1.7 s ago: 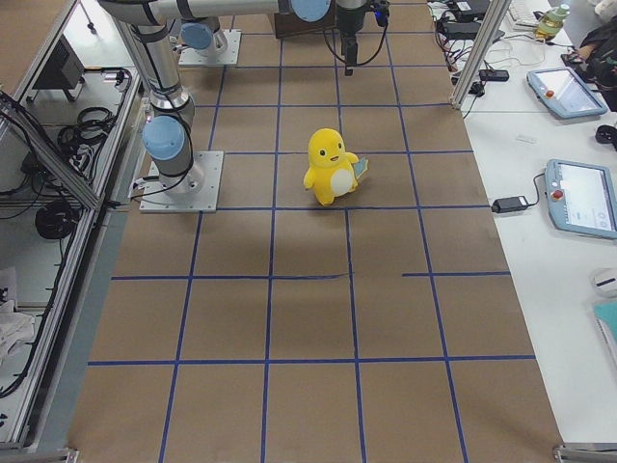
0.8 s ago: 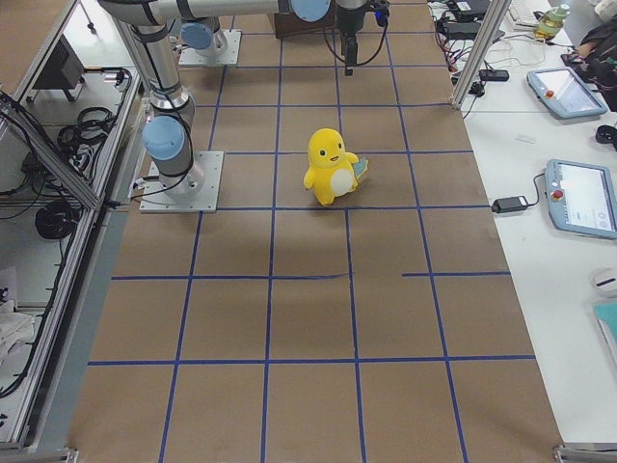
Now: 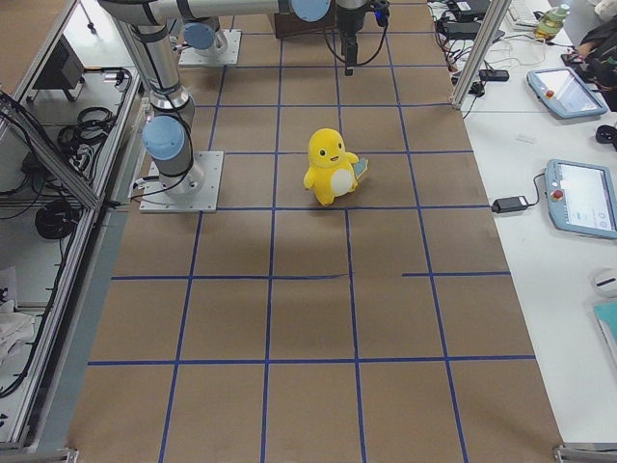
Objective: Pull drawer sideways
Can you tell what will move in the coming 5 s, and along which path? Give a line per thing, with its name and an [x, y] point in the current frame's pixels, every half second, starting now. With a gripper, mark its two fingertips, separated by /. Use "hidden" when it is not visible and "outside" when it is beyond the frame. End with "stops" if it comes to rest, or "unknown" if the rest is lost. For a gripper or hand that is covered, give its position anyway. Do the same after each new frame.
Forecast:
robot's left gripper: outside outside/[332, 7] outside/[331, 9] outside/[328, 13] outside/[327, 12] outside/[326, 12] outside/[325, 10] outside/[322, 12] stops

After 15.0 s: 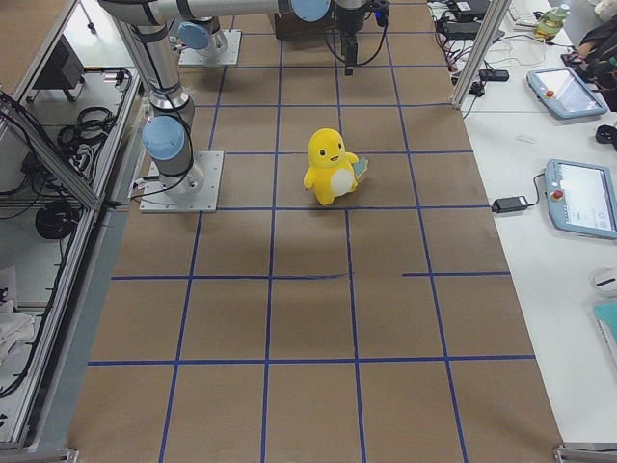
robot's left gripper: [325, 4]/[326, 7] [325, 6]/[326, 10] [326, 8]/[327, 12] [327, 11]/[328, 15] [329, 13]/[329, 17] [329, 15]/[329, 19] [329, 10]/[331, 21] outside/[339, 16] outside outside outside

